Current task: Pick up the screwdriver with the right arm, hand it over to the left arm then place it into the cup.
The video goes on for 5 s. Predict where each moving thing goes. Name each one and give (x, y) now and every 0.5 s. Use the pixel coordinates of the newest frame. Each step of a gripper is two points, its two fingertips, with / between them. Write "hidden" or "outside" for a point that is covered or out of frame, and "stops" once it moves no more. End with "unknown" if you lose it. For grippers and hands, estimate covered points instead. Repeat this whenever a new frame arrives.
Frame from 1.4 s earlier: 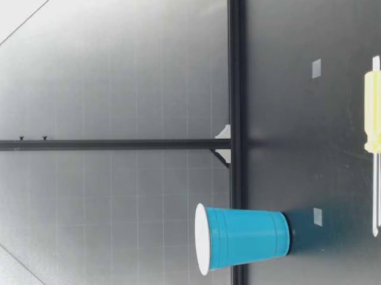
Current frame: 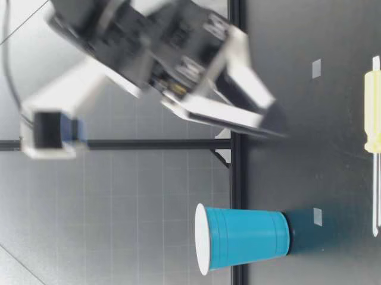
yellow-handled screwdriver: (374, 145) (374, 145) (374, 145) (370, 147) (333, 149) (197, 155) (132, 174) (115, 186) (113, 187) (117, 195) (126, 227)
right gripper: (286, 128)/(266, 131) (349, 144)/(324, 141) (380, 134)/(363, 132) (380, 134)/(371, 133) (346, 140)/(337, 139) (207, 154)/(208, 149) (143, 178)/(148, 170) (126, 190)/(132, 182) (124, 191)/(130, 182) (121, 191)/(135, 181) (85, 142)/(107, 141)
left gripper: outside outside outside outside outside (64, 284)/(81, 264) (68, 220)/(87, 211) (64, 199)/(80, 191) (66, 196)/(76, 190) (71, 196)/(76, 193) (91, 224)/(94, 222)

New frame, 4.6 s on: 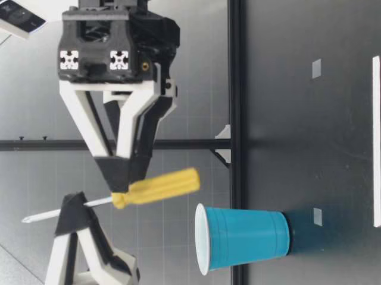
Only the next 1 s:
yellow-handled screwdriver: (118, 198) (128, 232) (154, 243)
right gripper: (120, 192)/(137, 181) (78, 132)/(102, 133) (61, 105)/(87, 111)
left gripper: (71, 197)/(77, 194) (95, 230)/(98, 227) (126, 238)/(127, 237)

